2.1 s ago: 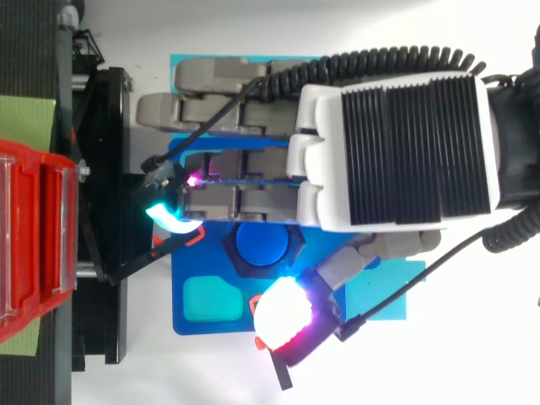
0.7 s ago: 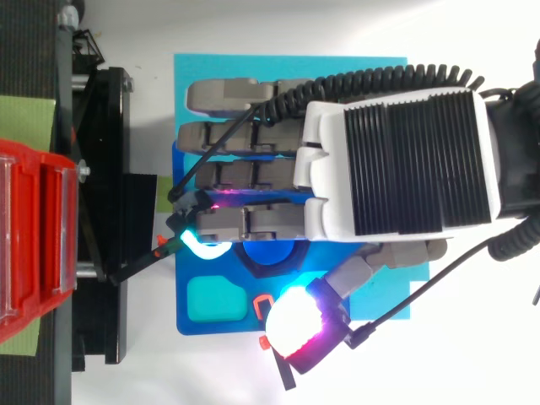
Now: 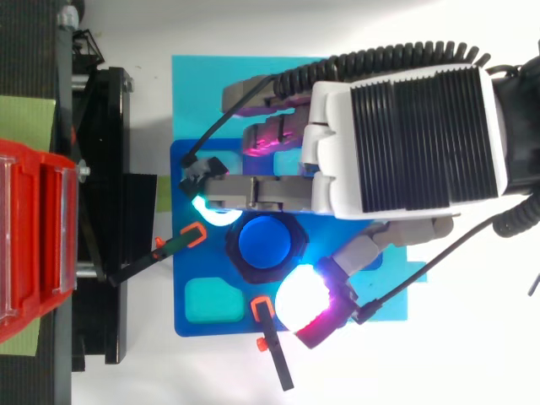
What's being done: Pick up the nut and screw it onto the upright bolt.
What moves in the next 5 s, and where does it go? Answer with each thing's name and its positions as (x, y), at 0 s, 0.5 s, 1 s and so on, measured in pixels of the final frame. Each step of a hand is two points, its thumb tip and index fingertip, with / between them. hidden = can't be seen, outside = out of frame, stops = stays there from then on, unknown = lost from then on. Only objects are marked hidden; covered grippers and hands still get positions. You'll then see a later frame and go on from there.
five-fingered robot hand with glowing fingertips: (289, 305)/(219, 215) (304, 266)/(282, 183) (302, 254)/(230, 147) (296, 276)/(217, 172) (288, 307)/(214, 211) (287, 311)/(219, 219) (297, 286)/(257, 198) (299, 284)/(265, 194) (293, 301)/(240, 205) (286, 319)/(214, 216) (287, 319)/(215, 216)

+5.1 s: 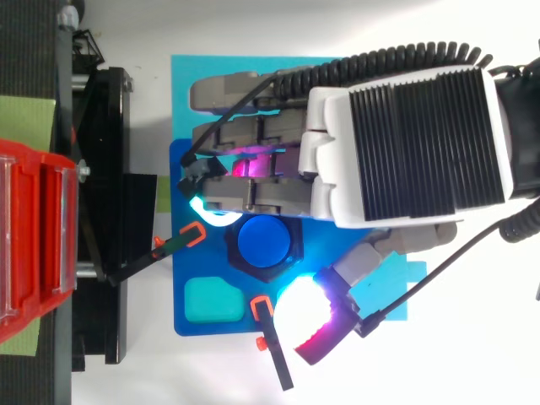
five-fingered robot hand with glowing fingertips: (288, 318)/(217, 216) (298, 291)/(253, 196) (305, 277)/(285, 192) (297, 282)/(234, 180) (287, 303)/(200, 191) (282, 316)/(199, 207) (281, 320)/(209, 217) (287, 302)/(235, 205) (294, 275)/(270, 191) (294, 267)/(215, 165) (281, 294)/(190, 189)

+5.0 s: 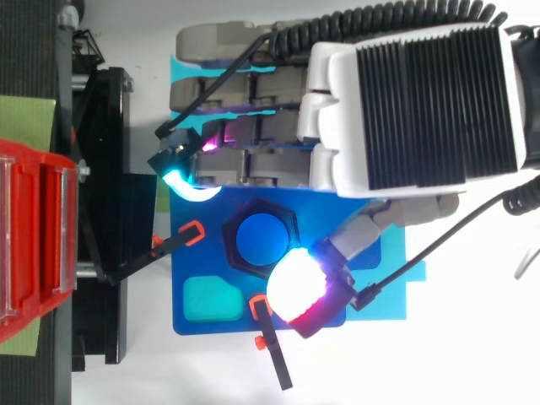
five-fingered robot hand with glowing fingertips: (281, 294)/(190, 189) (277, 335)/(187, 231) (280, 342)/(202, 241) (285, 325)/(221, 221) (290, 306)/(243, 202) (294, 288)/(262, 189) (286, 293)/(209, 178) (283, 302)/(181, 182) (285, 317)/(190, 206) (287, 324)/(204, 219) (295, 307)/(232, 207)

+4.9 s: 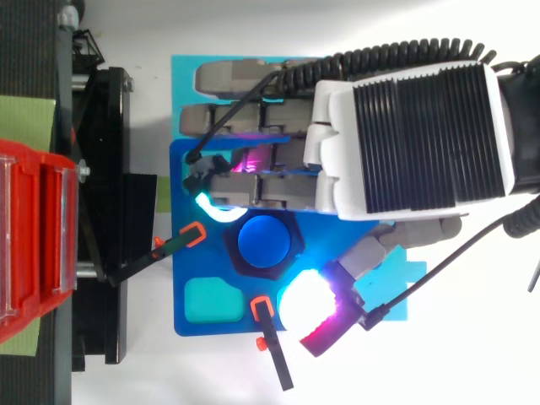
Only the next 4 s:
five-fingered robot hand with glowing fingertips: (293, 312)/(222, 212) (304, 285)/(271, 189) (308, 262)/(276, 168) (333, 260)/(255, 149) (468, 219)/(364, 78) (503, 198)/(408, 52) (491, 244)/(380, 105) (470, 278)/(349, 128) (468, 287)/(344, 133)

